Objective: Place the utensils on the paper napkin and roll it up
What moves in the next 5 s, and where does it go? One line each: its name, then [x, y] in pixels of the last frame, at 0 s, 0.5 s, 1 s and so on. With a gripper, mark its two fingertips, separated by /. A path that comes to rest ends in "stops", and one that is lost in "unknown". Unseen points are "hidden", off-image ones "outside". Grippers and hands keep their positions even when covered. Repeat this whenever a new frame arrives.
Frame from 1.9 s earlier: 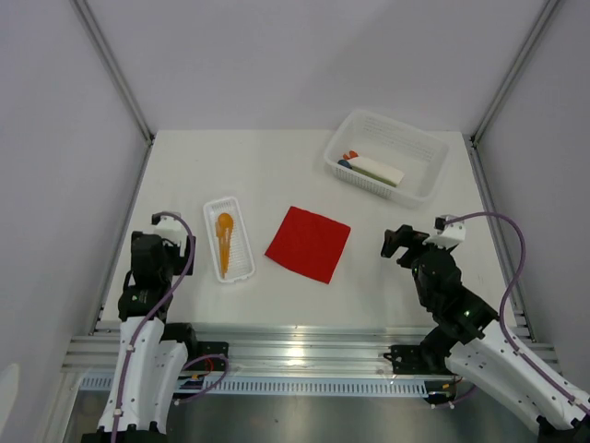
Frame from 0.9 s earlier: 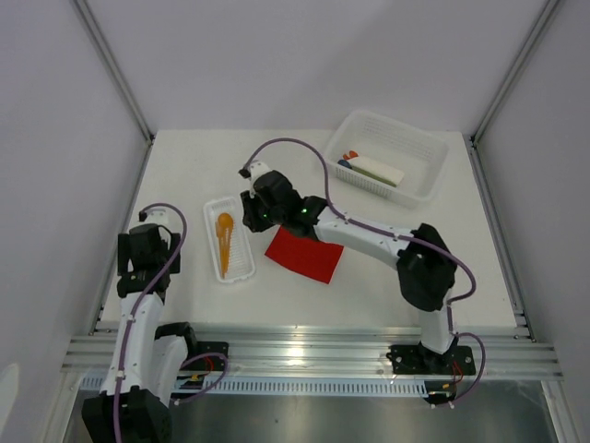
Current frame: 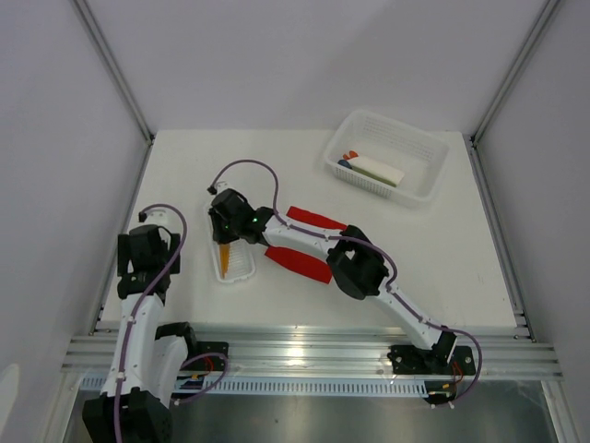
orange fork: [221, 247] [219, 249] [220, 251] [220, 252] [220, 252] [225, 250] [226, 249] [222, 228] [279, 231] [304, 232] [301, 233]
orange knife: [224, 249] [230, 244] [237, 243] [241, 243] stops
robot's left gripper: [128, 262]/[164, 260] [127, 262]/[162, 260] [127, 262]/[163, 260] [128, 263]/[163, 261] [128, 263]/[164, 261] [128, 263]/[164, 262] [129, 263]/[164, 261] [133, 263]/[168, 262] [148, 252]/[183, 256] [183, 252]/[212, 264] [178, 247]/[208, 258]
robot's right gripper: [215, 238]/[217, 238] [222, 238]/[225, 237] [224, 241]/[227, 239] [217, 239]/[220, 238] [219, 244]/[223, 242] [222, 245]/[225, 243] [223, 245]/[224, 244] [219, 212]/[220, 212] [307, 222]/[307, 222] [300, 225]/[301, 225] [296, 227]/[296, 227]

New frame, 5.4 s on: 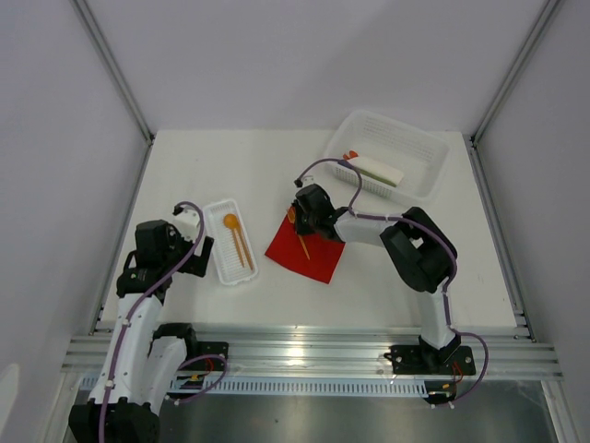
robot's left gripper: [177, 247]/[207, 258] [177, 247]/[208, 258] [177, 247]/[208, 258] [177, 247]/[208, 258] [177, 248]/[208, 259] [146, 247]/[181, 251] [128, 250]/[164, 249] stops
robot's right gripper: [296, 227]/[297, 227] [296, 227]/[297, 227] [295, 224]/[296, 224] [296, 224]/[298, 224] [295, 224]/[302, 223] [252, 209]/[258, 207] [231, 238]/[233, 237] [238, 235]/[238, 235] [242, 238]/[243, 237] [237, 238]/[241, 236] [238, 242]/[240, 240]

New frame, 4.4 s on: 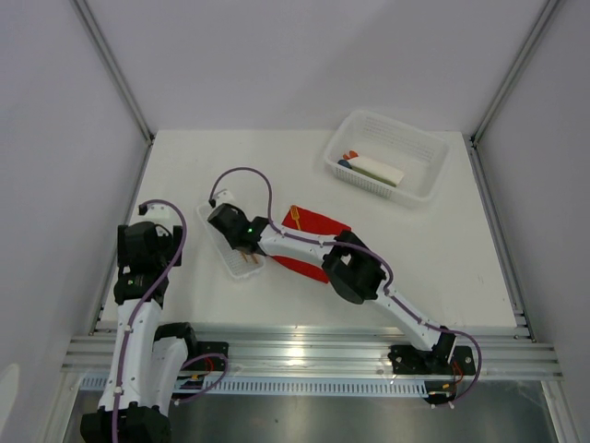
orange knife: [242, 240] [242, 243] [241, 246] [240, 249] [243, 238] [282, 228] [309, 226] [306, 230] stops
small white tray: [230, 238] [230, 242] [230, 247] stops
robot's right gripper: [237, 238]/[241, 236] [238, 241]/[240, 239] [238, 242]/[239, 241] [238, 245]/[239, 244] [235, 239]/[236, 239] [293, 194]/[293, 194] [307, 221]/[308, 221] [305, 223]/[306, 223] [304, 226]/[305, 226] [303, 228]/[306, 227] [299, 222]/[305, 220]

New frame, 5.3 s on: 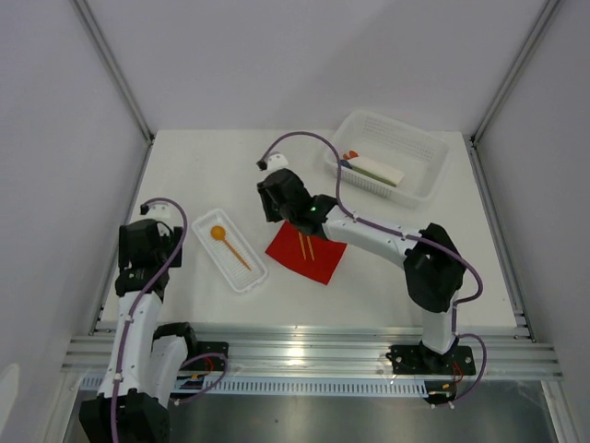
orange spoon: [230, 246] [230, 246] [230, 246] [230, 247] [233, 237] [260, 192] [282, 208] [303, 225] [312, 232] stops
robot's left gripper: [131, 253]/[167, 252] [122, 267]/[157, 263] [123, 265]/[159, 261] [127, 263]/[162, 260] stops
robot's right gripper: [265, 208]/[271, 206] [228, 239]/[233, 235] [228, 246]/[234, 242] [228, 249]/[231, 247] [221, 244]/[222, 243] [284, 186]/[285, 185] [312, 226]/[314, 226] [311, 228]/[312, 228] [309, 230]/[315, 228] [297, 230]/[315, 226] [300, 235]/[314, 232]

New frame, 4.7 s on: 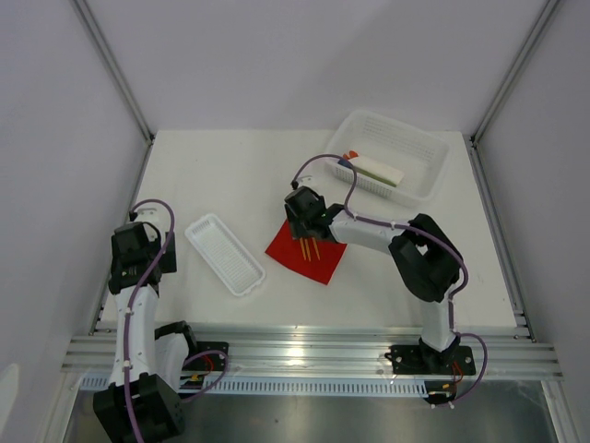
robot's left gripper: [129, 264]/[164, 261] [129, 264]/[164, 261] [129, 264]/[164, 261] [138, 209]/[176, 215] [233, 206]/[256, 230] [274, 212]/[291, 239] [268, 225]/[283, 251] [267, 226]/[282, 251] [268, 226]/[283, 251] [291, 241]/[301, 270] [311, 249]/[319, 279]
robot's right gripper: [297, 231]/[315, 226] [302, 236]/[313, 233] [299, 235]/[314, 232] [310, 215]/[326, 212] [354, 256]/[368, 256] [359, 278]/[366, 279] [348, 282]/[349, 283] [337, 280]/[338, 280] [331, 274]/[332, 274] [329, 267]/[329, 268] [326, 263]/[326, 263]

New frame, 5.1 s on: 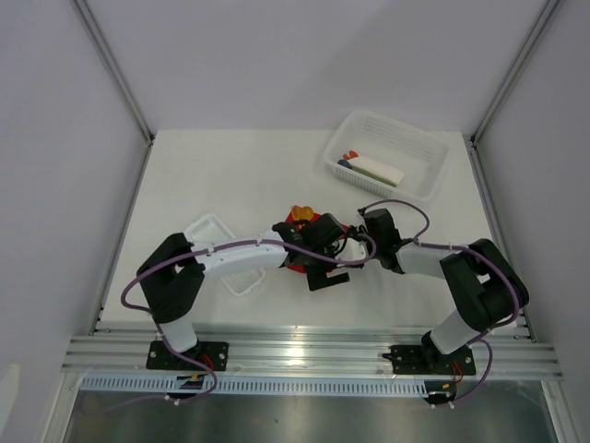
robot's left gripper: [318, 253]/[325, 284] [317, 259]/[324, 281] [318, 263]/[322, 273] [317, 264]/[317, 264] [313, 251]/[313, 253] [315, 242]/[316, 244] [313, 241]/[314, 243] [313, 242]/[314, 244] [312, 243]/[313, 246] [311, 242]/[313, 244] [311, 238]/[313, 242]
robot's right gripper: [326, 260]/[326, 260] [325, 260]/[325, 260] [326, 262]/[326, 262] [332, 260]/[332, 260] [339, 258]/[339, 258] [330, 250]/[330, 250] [326, 249]/[326, 249] [327, 249]/[327, 249] [329, 250]/[329, 250] [324, 245]/[324, 245] [326, 245]/[326, 245]

